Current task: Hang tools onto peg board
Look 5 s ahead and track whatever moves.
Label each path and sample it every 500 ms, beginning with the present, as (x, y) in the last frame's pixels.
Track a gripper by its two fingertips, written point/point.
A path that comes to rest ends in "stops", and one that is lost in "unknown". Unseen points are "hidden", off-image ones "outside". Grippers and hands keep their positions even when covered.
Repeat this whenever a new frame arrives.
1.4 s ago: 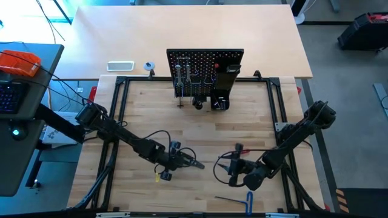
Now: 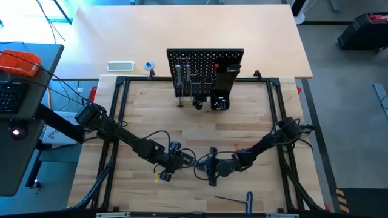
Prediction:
black pliers: (197, 164) (197, 165) (198, 165) (198, 165) (198, 165) (198, 165) (200, 165) (206, 166) (209, 168) (207, 172) (205, 175)
robot's left gripper: (182, 161)/(180, 167) (181, 160)/(180, 166) (181, 158)/(180, 163) (180, 154)/(178, 160) (181, 152)/(178, 159) (181, 156)/(179, 160) (180, 156)/(179, 159) (182, 155)/(181, 158) (190, 163)/(188, 165) (191, 179)/(188, 182) (195, 182)/(193, 184)
robot's right gripper: (198, 168)/(198, 165) (198, 166)/(198, 166) (198, 167)/(198, 167) (198, 166)/(198, 166) (198, 166)/(198, 166) (198, 166)/(198, 166) (198, 167)/(198, 166) (203, 167)/(203, 162) (218, 167)/(219, 160) (218, 176)/(218, 169) (217, 180)/(215, 170)

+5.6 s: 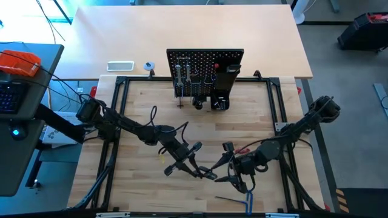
black pliers: (207, 174) (208, 168) (206, 171) (205, 171) (204, 167) (202, 160) (202, 157) (203, 154) stops
robot's left gripper: (200, 174)/(197, 176) (202, 169)/(199, 172) (199, 172)/(197, 175) (199, 172)/(197, 174) (202, 165)/(197, 170) (199, 148)/(196, 156) (202, 149)/(201, 157) (194, 141)/(194, 150) (199, 144)/(199, 152) (208, 146)/(208, 154) (207, 150)/(208, 153)
robot's right gripper: (215, 181)/(211, 170) (206, 180)/(204, 171) (206, 178)/(205, 174) (206, 177)/(205, 176) (205, 176)/(205, 176) (201, 163)/(201, 163) (199, 157)/(199, 157) (199, 151)/(199, 151) stops

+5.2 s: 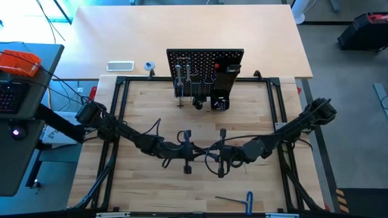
black pliers: (204, 151) (195, 140) (182, 122) (183, 105) (182, 98) (186, 98) (191, 99) (189, 99) (185, 99) (183, 98) (181, 97)
robot's left gripper: (206, 150)/(206, 152) (193, 142)/(193, 143) (183, 128)/(184, 129) (186, 114)/(186, 115) (185, 108)/(185, 109) (187, 107)/(187, 108) (191, 110)/(191, 111) (188, 109)/(188, 110) (184, 106)/(185, 107) stops
robot's right gripper: (199, 151)/(200, 151) (201, 148)/(202, 143) (203, 149)/(205, 141) stops

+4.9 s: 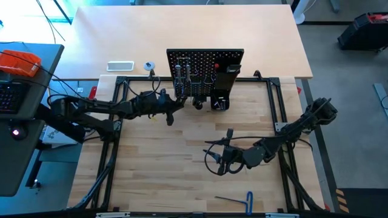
robot's left gripper: (183, 105)/(184, 106) (182, 101)/(182, 102) (181, 100)/(181, 101) (181, 99)/(182, 101) (179, 99)/(182, 105) (176, 107)/(180, 113) (174, 115)/(177, 122) (176, 131)/(179, 139) (187, 152)/(187, 160) (193, 156)/(193, 165) (196, 159)/(196, 167)
robot's right gripper: (203, 149)/(205, 142) (203, 148)/(205, 141) (203, 147)/(204, 140) (203, 146)/(204, 139) (203, 147)/(205, 140) (210, 149)/(212, 142) (230, 149)/(232, 144) (247, 151)/(249, 146) (245, 152)/(248, 147) (239, 152)/(243, 146) (239, 154)/(242, 147)

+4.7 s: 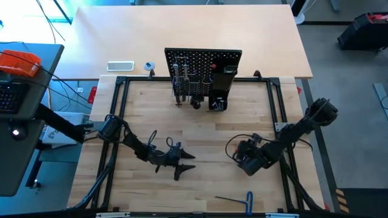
red T-handle hex key: hidden hidden hidden (235, 154) (229, 152) (223, 151) (219, 151) (215, 150) stops
robot's left gripper: (195, 158)/(195, 166) (197, 158)/(197, 166) (197, 158)/(197, 166) (200, 158)/(200, 167) (200, 158)/(200, 166) (207, 157)/(207, 164) (212, 154)/(211, 161) (213, 151)/(211, 158) (216, 154)/(214, 160) (217, 155)/(216, 158) (218, 151)/(217, 153)
robot's right gripper: (238, 152)/(242, 145) (239, 153)/(242, 148) (237, 153)/(239, 149) (230, 151)/(231, 147) (224, 149)/(225, 145) (216, 146)/(218, 141) (212, 145)/(213, 141) (211, 147)/(212, 142) (209, 146)/(210, 141) (210, 145)/(211, 141) (212, 144)/(213, 139)

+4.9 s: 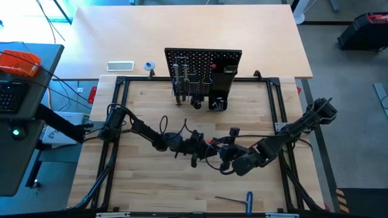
red T-handle hex key: (214, 148) (216, 148) (216, 150) (215, 155) (212, 161) (212, 163) (212, 163) (218, 156) (226, 147) (230, 122) (232, 86)
robot's left gripper: (218, 151)/(217, 153) (218, 150)/(218, 150) (217, 155)/(217, 155) (215, 160)/(215, 160) (214, 165)/(214, 165) (213, 167)/(213, 167) (213, 167)/(213, 167) (214, 166)/(214, 166) (214, 161)/(212, 166) (207, 158)/(203, 165) (206, 162)/(202, 170)
robot's right gripper: (212, 144)/(213, 140) (213, 143)/(215, 138) (214, 148)/(215, 144) (215, 154)/(218, 145) (218, 163)/(219, 153) (210, 169)/(210, 159) (209, 166)/(209, 161) (209, 166)/(209, 163) (214, 159)/(214, 156) (240, 111)/(241, 108) (254, 60)/(256, 57)

